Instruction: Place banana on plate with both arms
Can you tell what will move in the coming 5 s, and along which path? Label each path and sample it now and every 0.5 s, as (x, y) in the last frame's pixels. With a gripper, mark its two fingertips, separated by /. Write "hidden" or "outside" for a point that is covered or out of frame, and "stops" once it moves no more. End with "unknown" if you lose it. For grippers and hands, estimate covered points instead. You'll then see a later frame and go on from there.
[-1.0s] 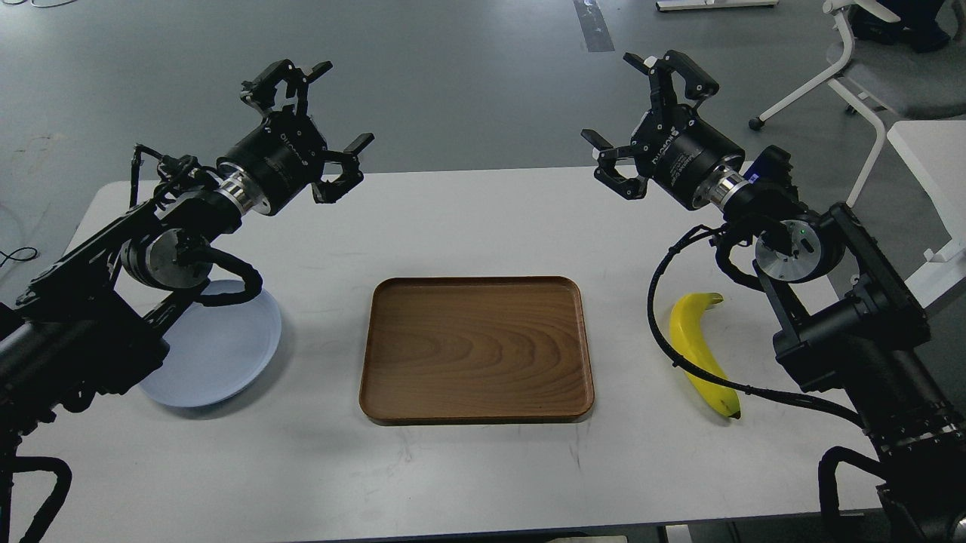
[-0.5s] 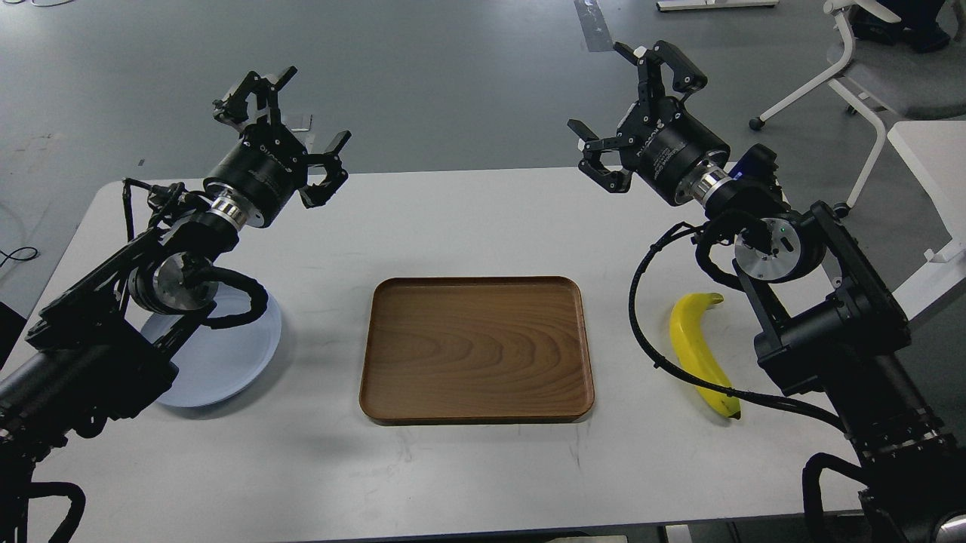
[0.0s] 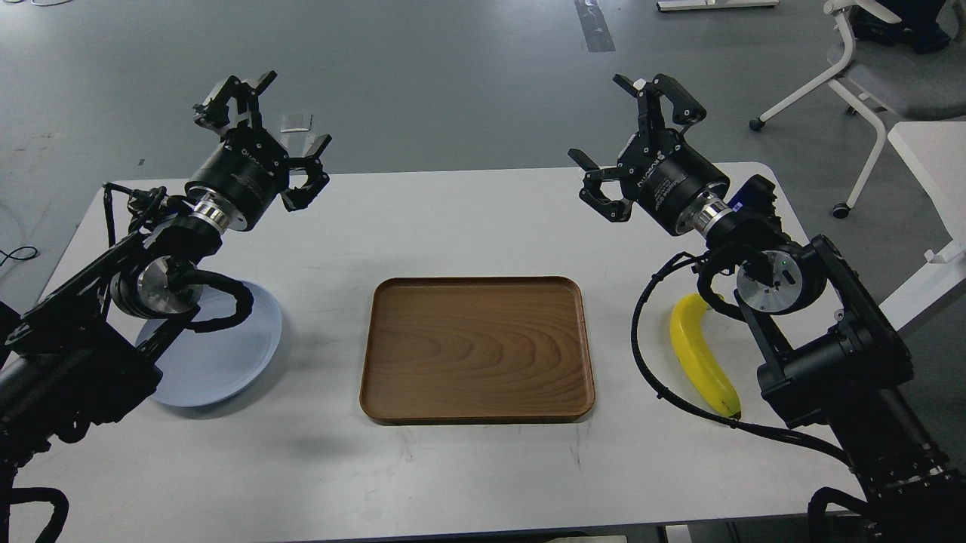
light blue plate: (210, 344) (210, 344) (210, 344) (210, 344) (210, 344) (210, 344) (210, 344) (214, 343) (215, 345) (252, 290) (392, 334)
robot's left gripper: (268, 79)/(320, 135) (261, 77)/(313, 133) (262, 78)/(314, 134) (266, 57)/(305, 118) (316, 182)/(272, 178) (189, 303)/(134, 293) (162, 349)/(110, 353) (147, 349)/(147, 349) (158, 336)/(158, 336) (187, 259)/(187, 259) (365, 293)/(365, 293)
robot's right gripper: (619, 82)/(575, 149) (625, 99)/(580, 164) (623, 101)/(580, 166) (621, 95)/(577, 161) (624, 96)/(580, 162) (620, 104)/(578, 169) (606, 123)/(573, 189) (605, 125)/(573, 191) (609, 125)/(576, 190) (632, 110)/(595, 175) (644, 108)/(604, 173)

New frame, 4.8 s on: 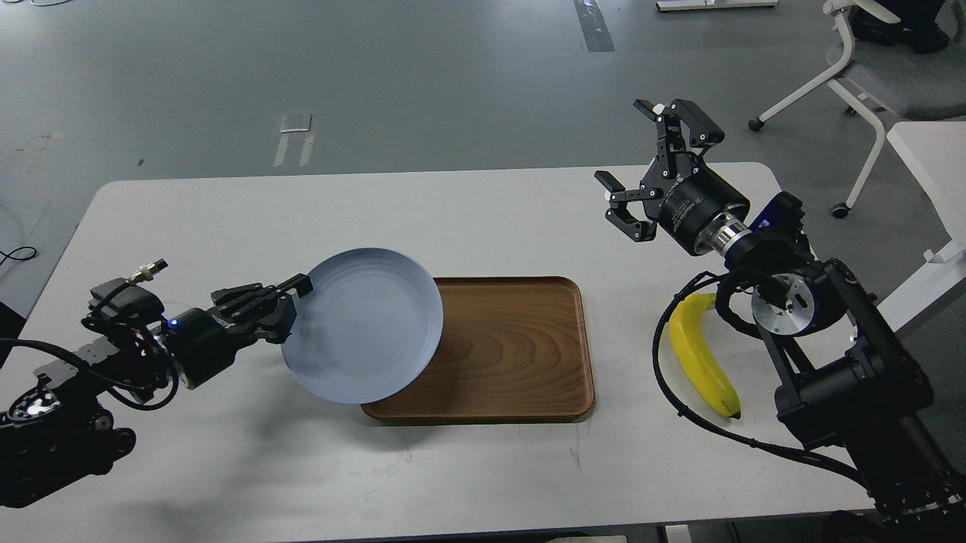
light blue plate: (362, 326) (444, 347) (491, 354) (491, 347) stops
yellow banana: (700, 356) (700, 356) (700, 356) (700, 356) (700, 356) (700, 356) (700, 356) (674, 352) (605, 342) (536, 332) (512, 329)
robot's left gripper: (312, 285)/(312, 285) (429, 311)/(429, 311) (459, 298)/(459, 298) (462, 303)/(438, 284) (449, 282)/(409, 258) (355, 44)/(357, 104) (302, 69)/(326, 133) (293, 86)/(316, 149) (299, 105)/(318, 166) stops
robot's right gripper: (640, 105)/(601, 170) (649, 109)/(609, 174) (658, 117)/(617, 180) (661, 117)/(620, 180) (674, 110)/(635, 175) (686, 215)/(733, 235) (660, 320)/(712, 305) (682, 352)/(714, 345) (668, 336)/(668, 336) (529, 337)/(529, 337) (495, 367)/(535, 330)

